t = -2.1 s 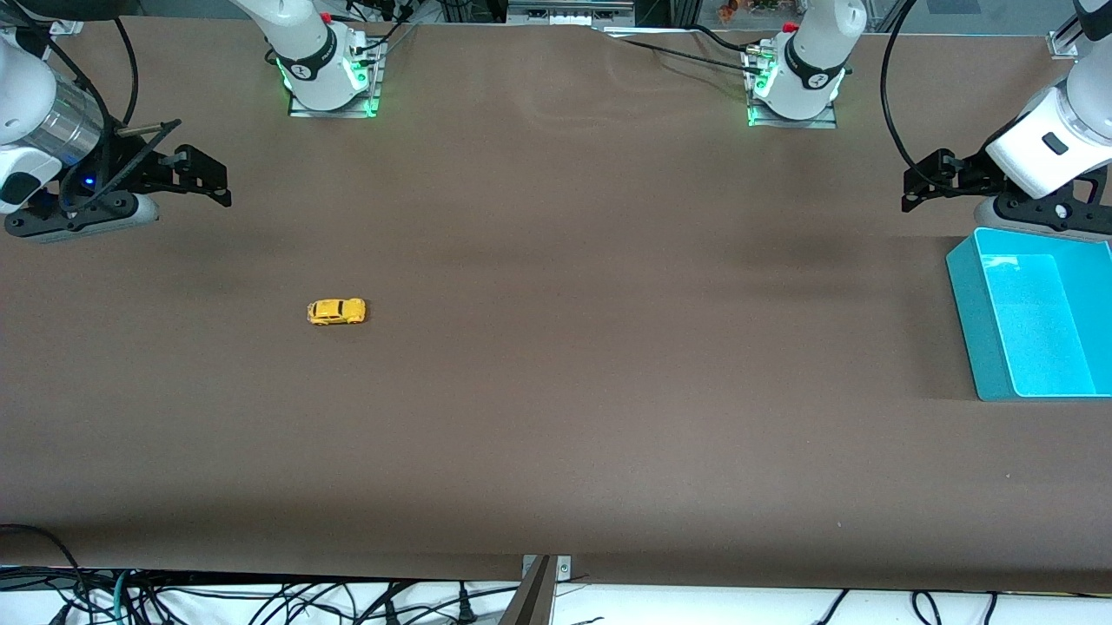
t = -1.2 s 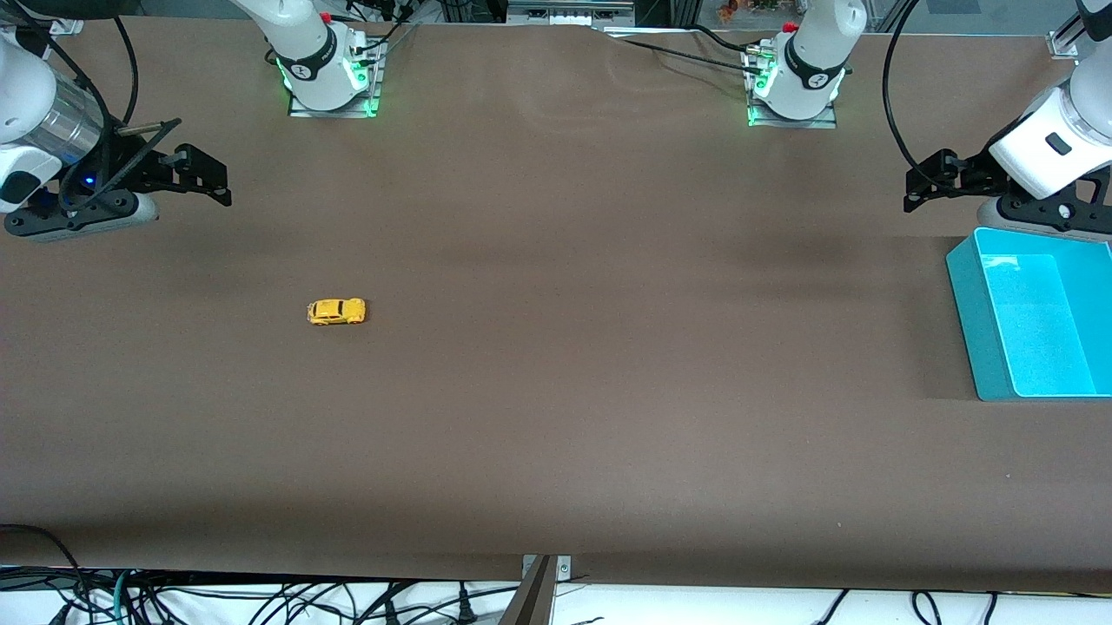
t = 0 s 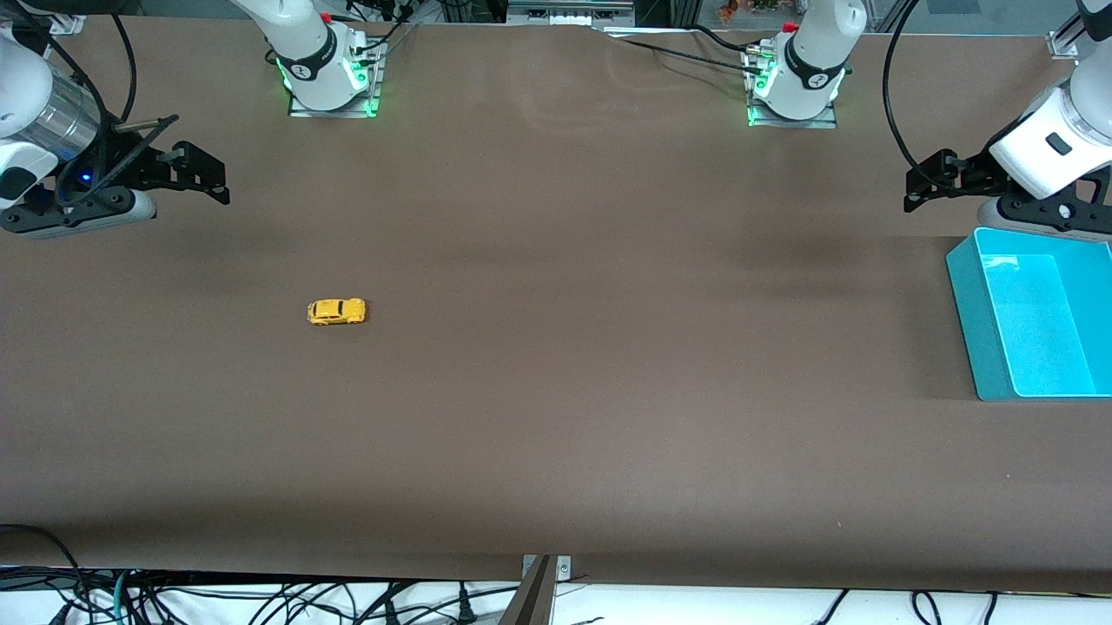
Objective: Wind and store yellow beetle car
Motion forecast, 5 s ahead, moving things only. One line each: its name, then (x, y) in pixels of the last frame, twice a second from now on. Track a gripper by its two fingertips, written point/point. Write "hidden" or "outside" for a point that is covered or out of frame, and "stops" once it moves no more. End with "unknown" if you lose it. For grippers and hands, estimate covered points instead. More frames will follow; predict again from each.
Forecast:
robot's right gripper: (156, 210)/(223, 197) (157, 210)/(223, 197) (157, 210)/(223, 197) (157, 210)/(223, 197) (160, 210)/(226, 197) (160, 210)/(226, 197) (169, 213)/(234, 200) (231, 230)/(290, 215) (290, 263)/(335, 229) (321, 304)/(341, 258) (333, 329)/(342, 284)

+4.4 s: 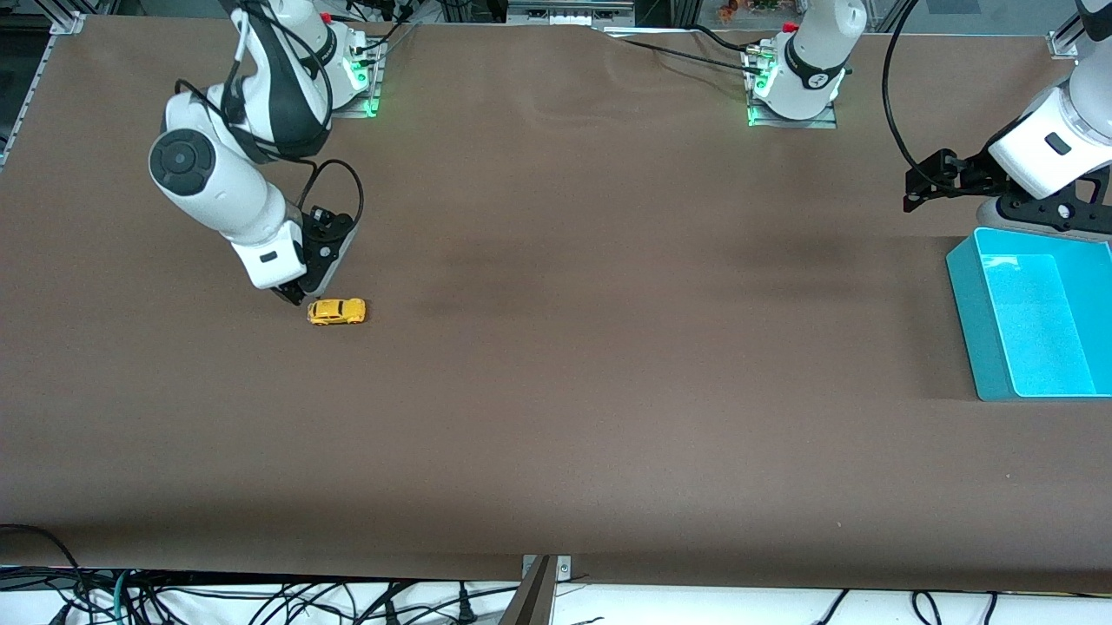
yellow beetle toy car: (337, 311) (337, 311) (337, 311) (337, 311) (337, 311) (337, 310) (336, 309) (330, 309) (316, 309) (292, 309) (266, 308)
robot's right gripper: (316, 295)/(341, 250) (332, 326)/(342, 280) (339, 334)/(346, 290) (339, 336)/(343, 293) (339, 331)/(344, 290) (336, 324)/(339, 297) (337, 321)/(339, 301) (334, 322)/(336, 301) (319, 323)/(320, 302) (293, 323)/(295, 303) (264, 322)/(265, 301)

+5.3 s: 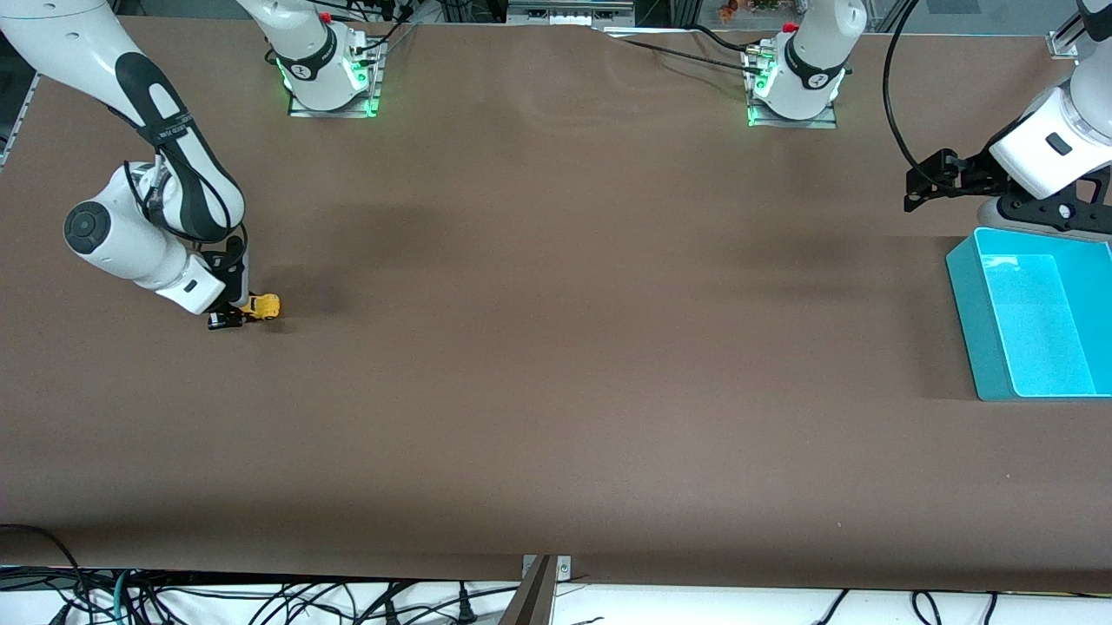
yellow beetle toy car: (252, 307) (268, 304) (379, 295) (564, 282) (687, 274) (755, 269) (770, 267) stops
robot's left gripper: (909, 205)/(976, 215) (909, 204)/(976, 215) (909, 205)/(976, 215) (909, 204)/(976, 215) (908, 204)/(976, 215) (892, 195)/(957, 207) (855, 181)/(914, 208) (847, 190)/(892, 233) (807, 205)/(835, 253) (785, 220)/(800, 266) (773, 236)/(778, 278)
robot's right gripper: (251, 320)/(252, 300) (249, 326)/(252, 290) (228, 328)/(239, 280) (192, 296)/(228, 248) (168, 232)/(229, 203) (135, 214)/(200, 194) (132, 206)/(197, 187) (130, 201)/(196, 186) (120, 199)/(189, 186) stops

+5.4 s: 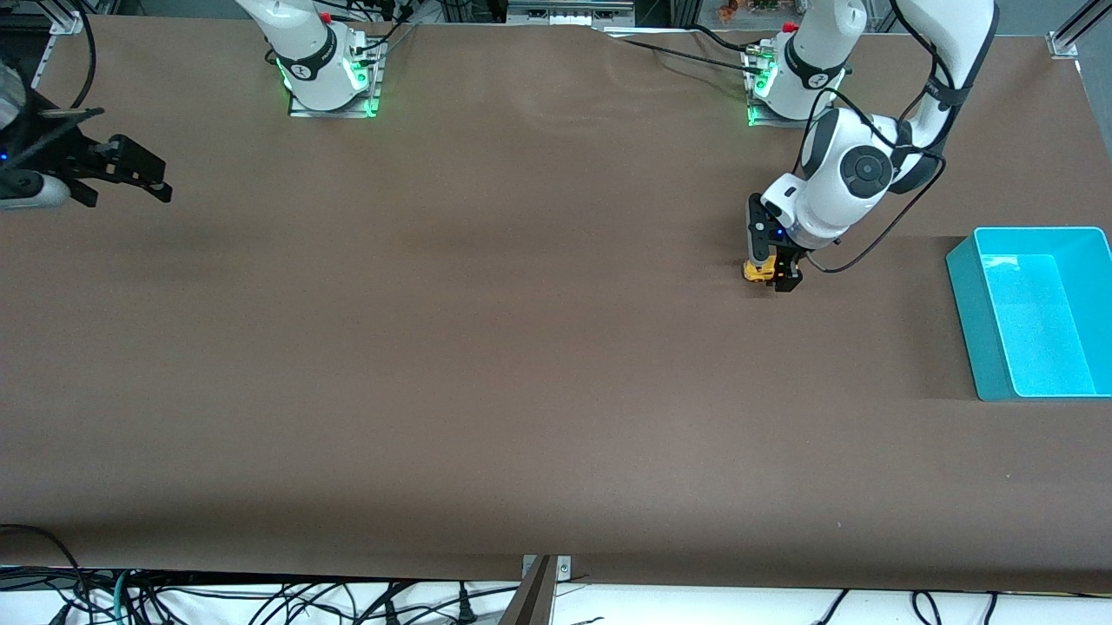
yellow beetle toy car: (770, 267) (770, 267) (770, 267) (780, 269) (818, 271) (923, 273) (1029, 275) (1039, 281) (1019, 284) stops
robot's left gripper: (767, 241)/(771, 282) (767, 243)/(771, 284) (773, 249)/(775, 285) (774, 261)/(774, 280) (813, 260)/(814, 281) (925, 267)/(927, 292) (1039, 263)/(1040, 287) (1033, 270)/(1033, 292) (1022, 275)/(1021, 297) (1030, 265)/(1028, 309) (1083, 255)/(1087, 307)

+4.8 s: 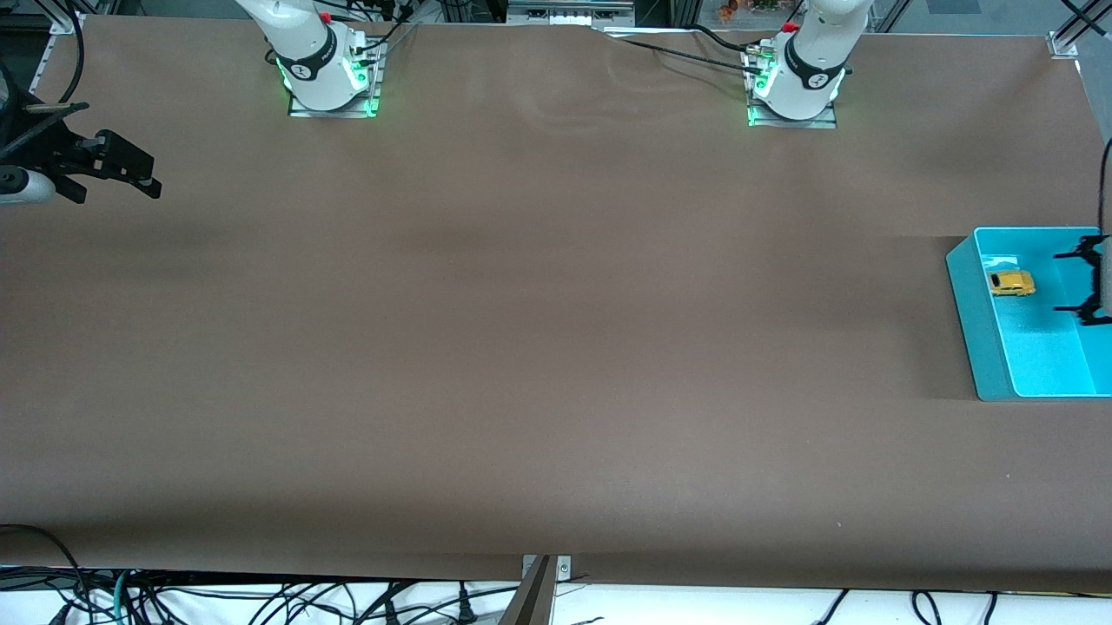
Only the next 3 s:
robot's left gripper: (1055, 260)/(1056, 307) (1080, 251)/(1088, 307) (978, 240)/(995, 296) (927, 218)/(973, 264) (891, 220)/(955, 243) (906, 220)/(972, 227) (909, 220)/(976, 226)
robot's right gripper: (87, 197)/(155, 192) (88, 196)/(156, 191) (107, 191)/(174, 188) (121, 188)/(189, 184) (110, 186)/(180, 182) stops

